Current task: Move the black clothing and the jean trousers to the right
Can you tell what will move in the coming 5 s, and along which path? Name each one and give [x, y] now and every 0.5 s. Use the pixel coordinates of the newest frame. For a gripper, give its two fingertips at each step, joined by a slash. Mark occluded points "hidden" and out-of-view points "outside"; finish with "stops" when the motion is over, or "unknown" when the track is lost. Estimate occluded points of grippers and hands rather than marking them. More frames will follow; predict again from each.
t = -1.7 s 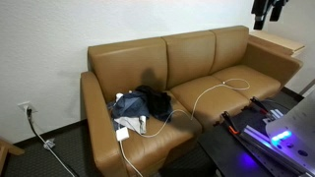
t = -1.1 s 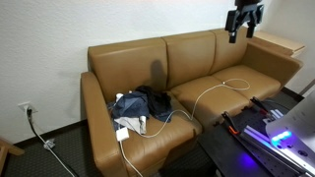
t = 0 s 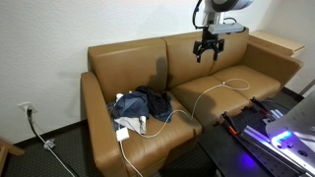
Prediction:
black clothing: [156, 100] [156, 100] [156, 100] [156, 100] [156, 100] [156, 100] [156, 100] [156, 99] [154, 95] [151, 84] [170, 57]
gripper: [213, 59]/[199, 62] [193, 74]/[181, 77] [187, 79]/[175, 83] [175, 84]/[163, 86] [161, 91]/[151, 94] [159, 92]/[149, 94] [158, 96]/[150, 98] [153, 94]/[151, 94] [150, 87]/[150, 87] [152, 65]/[152, 65] [174, 34]/[174, 34]

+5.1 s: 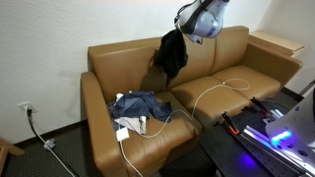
black clothing: [172, 54] [176, 48] [184, 48] [197, 54] [209, 62] [211, 73] [210, 77] stops
gripper: [176, 30]/[176, 30] [181, 23]/[180, 23] [206, 20]/[205, 20] [220, 34]/[220, 34] [218, 44]/[218, 44] [212, 47]/[214, 44] [205, 32]/[207, 22] [193, 41]/[192, 31] [172, 54]/[168, 44] [169, 68]/[163, 59] [167, 89]/[158, 83]

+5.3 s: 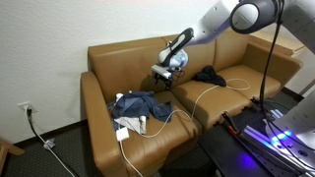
blue jeans: [139, 107] [139, 107] [139, 107] [139, 105] [140, 104] [140, 101] [141, 98] [143, 95] [148, 91] [153, 88] [157, 89]
white clothing: [130, 117] [130, 117] [130, 117] [130, 116] [130, 116] [130, 116] [129, 115] [131, 111] [135, 104] [147, 99] [150, 101]
gripper: [166, 90]/[157, 84] [162, 96]/[154, 90] [154, 96]/[146, 90] [150, 95]/[146, 91] [147, 91]/[147, 91] [143, 67]/[143, 67] [145, 41]/[145, 41] [147, 42]/[147, 42] [169, 12]/[169, 11] [180, 4]/[180, 4] [195, 18]/[195, 18]

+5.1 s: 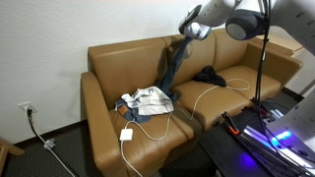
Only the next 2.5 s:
blue jeans: [157, 89] [160, 92] [161, 95] [163, 94] stops
gripper: [197, 21]/[198, 21] [209, 46]/[209, 46] [215, 64]/[215, 63] [203, 62]/[207, 60] [174, 55]/[182, 51] [152, 59]/[159, 53]

